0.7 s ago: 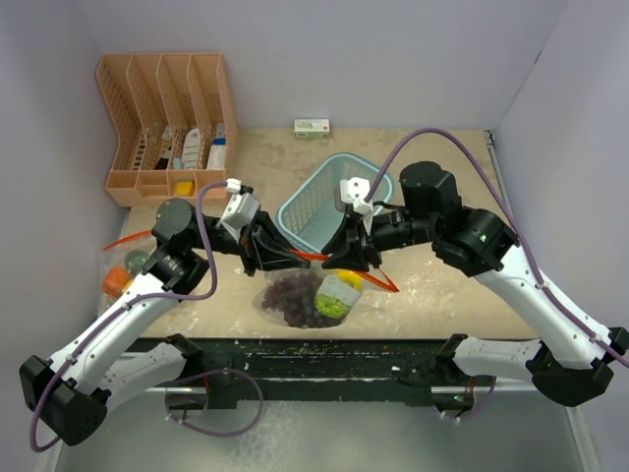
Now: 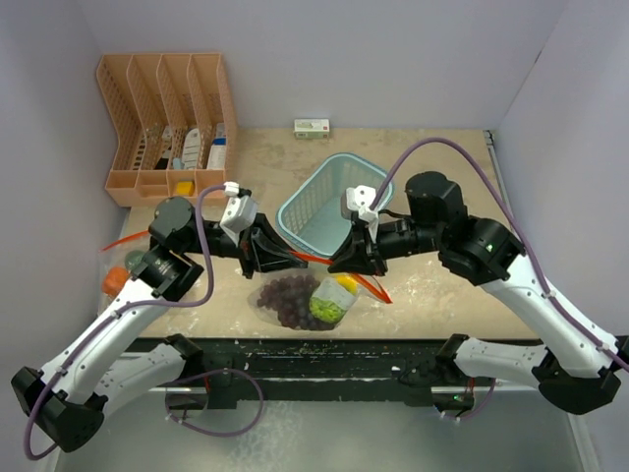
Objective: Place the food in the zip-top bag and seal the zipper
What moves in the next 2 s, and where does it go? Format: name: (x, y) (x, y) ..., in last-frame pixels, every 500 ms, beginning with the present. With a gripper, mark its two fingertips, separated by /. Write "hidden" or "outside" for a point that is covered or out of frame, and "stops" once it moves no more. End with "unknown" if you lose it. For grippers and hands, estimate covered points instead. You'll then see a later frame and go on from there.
clear zip-top bag with red zipper holding grapes and other food: (309, 295) (292, 275) (274, 251) (251, 248) (233, 255)
robot's left gripper: (307, 261)/(307, 261) (288, 231)/(288, 231) (258, 204)/(258, 204) (220, 184)/(232, 188) (200, 181)/(242, 188)
robot's right gripper: (329, 265)/(329, 262) (337, 261)/(337, 259) (346, 258)/(347, 255) (347, 238)/(379, 213) (349, 227)/(385, 214)

